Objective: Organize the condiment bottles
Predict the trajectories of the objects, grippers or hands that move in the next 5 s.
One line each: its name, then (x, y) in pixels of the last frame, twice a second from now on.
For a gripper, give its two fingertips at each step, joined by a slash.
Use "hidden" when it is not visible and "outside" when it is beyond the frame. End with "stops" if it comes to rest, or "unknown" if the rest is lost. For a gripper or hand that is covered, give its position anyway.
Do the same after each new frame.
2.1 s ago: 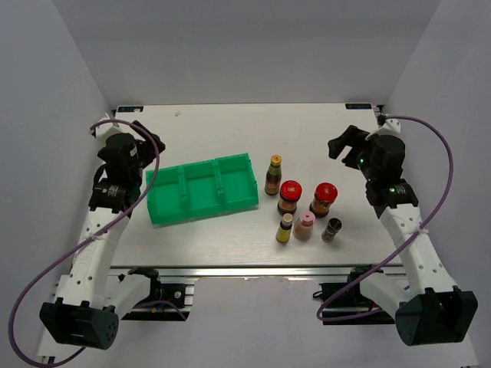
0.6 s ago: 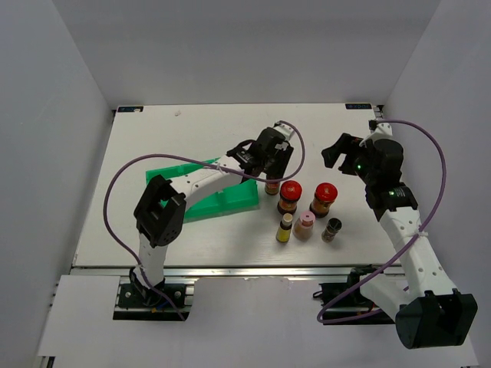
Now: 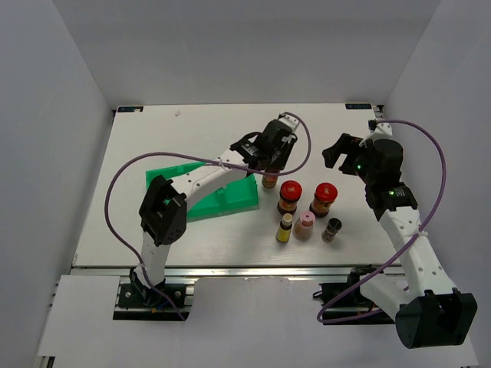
brown sauce bottle with yellow cap: (272, 169) (248, 144) (207, 156) (166, 168) (161, 173) (166, 178) stops
robot's left gripper: (272, 154)/(283, 160) (241, 132)/(255, 135) (163, 140)/(177, 135) (146, 158)/(159, 151) (147, 164)/(158, 158) (154, 168)/(165, 163) (155, 168)/(166, 162) (145, 167)/(168, 155) (170, 150)/(196, 141) (263, 190)/(286, 204) (282, 210)/(300, 229)
robot's right gripper: (324, 151)/(347, 155) (323, 152)/(346, 156) (320, 155)/(342, 159) (318, 156)/(339, 161) (319, 156)/(341, 160) (320, 156)/(342, 161) (320, 157)/(342, 162) (321, 162)/(343, 167) (327, 162)/(349, 169) (330, 166)/(353, 174) (330, 166)/(354, 174)

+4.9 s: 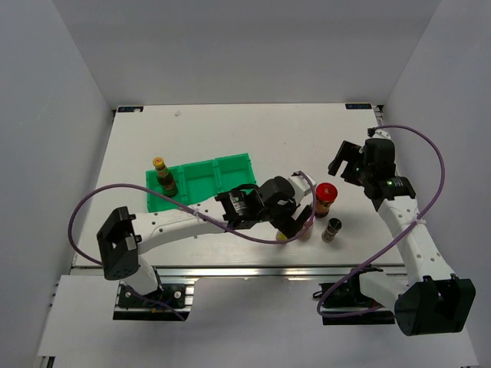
small yellow-label bottle: (285, 228) (285, 228) (266, 209) hidden hidden (162, 188) (165, 195) stops
robot's left gripper: (282, 207)/(301, 227) (284, 218)/(291, 225) (269, 206)/(277, 212) (193, 173)/(204, 172) (156, 192)/(166, 188) (154, 185)/(163, 181) (159, 191)/(168, 187) (159, 196)/(168, 191) (153, 198)/(173, 186) (142, 176)/(165, 159) (141, 162)/(164, 145)
robot's right gripper: (330, 166)/(354, 174) (331, 166)/(355, 174) (331, 166)/(355, 174) (332, 166)/(355, 174) (329, 167)/(353, 175) (328, 168)/(352, 175) (328, 168)/(352, 175) (326, 165)/(350, 171) (302, 171)/(325, 169) (280, 182)/(303, 175) (280, 196)/(302, 188)

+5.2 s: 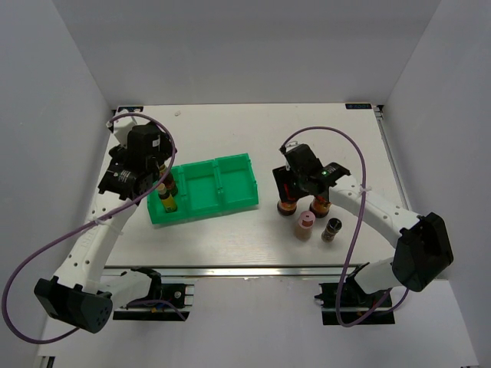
red-lid sauce jar: (289, 198) (281, 193) (239, 169) (200, 168) (199, 173) stops
robot's left gripper: (141, 160)/(165, 144) (143, 162)/(167, 147) (142, 163)/(166, 147) (132, 169)/(154, 150) (130, 171)/(152, 151) (131, 170)/(154, 152) (143, 162)/(167, 146) (217, 152)/(243, 151) (310, 175)/(330, 192) (321, 182)/(340, 200) (318, 187)/(333, 200)
robot's right gripper: (281, 196)/(300, 190) (278, 193)/(297, 186) (230, 163)/(247, 151) (187, 169)/(202, 155) (189, 174)/(203, 160) (185, 172)/(202, 156) (188, 160)/(208, 144) (288, 139)/(313, 140) (383, 152)/(403, 172) (378, 162)/(397, 181) (374, 163)/(392, 181)

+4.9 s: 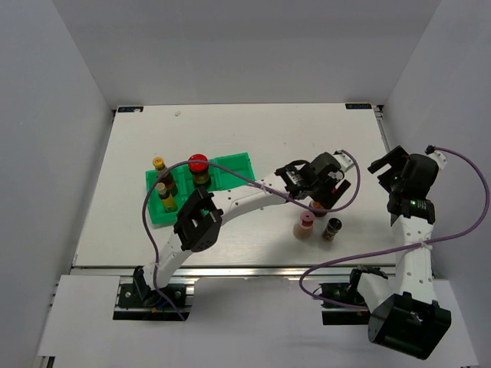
red-lid sauce jar: (323, 199) (318, 195) (284, 174) (231, 160) (209, 169) (200, 182) (202, 188) stops
pink-cap spice bottle: (304, 225) (304, 225) (304, 225) (304, 225) (304, 225) (304, 225) (304, 225) (304, 225) (304, 225) (304, 225) (298, 217)
robot's left gripper: (316, 186)/(334, 201) (314, 185)/(330, 198) (278, 162)/(297, 173) (216, 152)/(239, 153) (190, 163)/(212, 160) (188, 173)/(209, 169) (190, 183)/(210, 179) (187, 182)/(212, 176) (181, 172)/(206, 163) (177, 178)/(203, 169) (177, 178)/(203, 169)
robot's right gripper: (375, 162)/(393, 181) (373, 161)/(392, 179) (370, 161)/(388, 179) (367, 161)/(385, 178) (364, 162)/(382, 178) (363, 163)/(381, 179) (361, 163)/(379, 178) (349, 165)/(368, 179) (305, 181)/(329, 183) (294, 210)/(318, 207) (299, 220)/(313, 217)

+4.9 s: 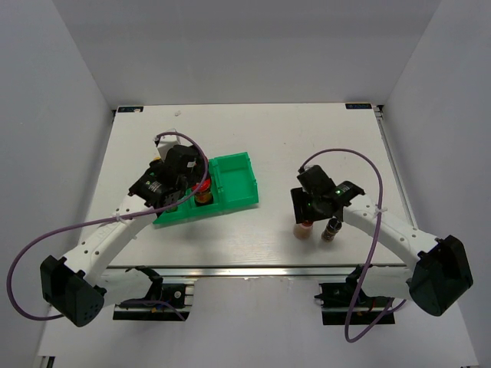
pink-cap spice bottle: (304, 225) (285, 196) (257, 170) (236, 159) (236, 164) (236, 168) (238, 169) (238, 169) hidden (238, 169) (238, 169)
robot's left gripper: (177, 178)/(203, 169) (177, 179)/(202, 170) (174, 181)/(199, 171) (173, 182)/(197, 171) (173, 183)/(197, 172) (174, 183)/(198, 172) (177, 183)/(201, 172) (193, 179)/(218, 172) (280, 189)/(300, 201) (327, 215)/(341, 237) (327, 216)/(338, 234)
robot's right gripper: (297, 219)/(314, 216) (292, 211)/(306, 208) (250, 157)/(263, 153) (229, 156)/(242, 151) (230, 162)/(242, 157) (228, 165)/(243, 159) (225, 162)/(246, 153) (274, 144)/(298, 143) (348, 165)/(370, 177) stops

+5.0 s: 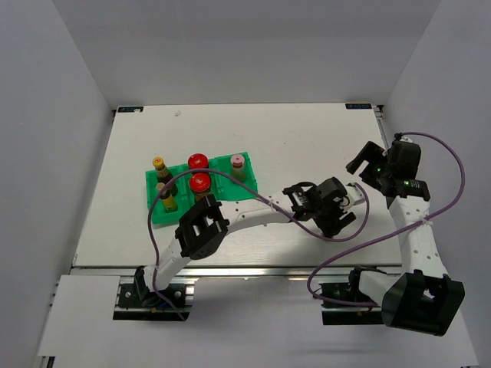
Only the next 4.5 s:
black-cap pepper shaker: (331, 229) (332, 228) hidden (239, 173) (237, 174) (241, 183) stops
robot's left gripper: (327, 216)/(338, 233) (332, 221)/(339, 232) (293, 185)/(304, 193) (233, 163)/(246, 166) (230, 169)/(243, 171) (235, 178)/(247, 180) (236, 180)/(248, 182) (231, 180)/(253, 185) (205, 157)/(232, 155) (144, 191)/(169, 174)

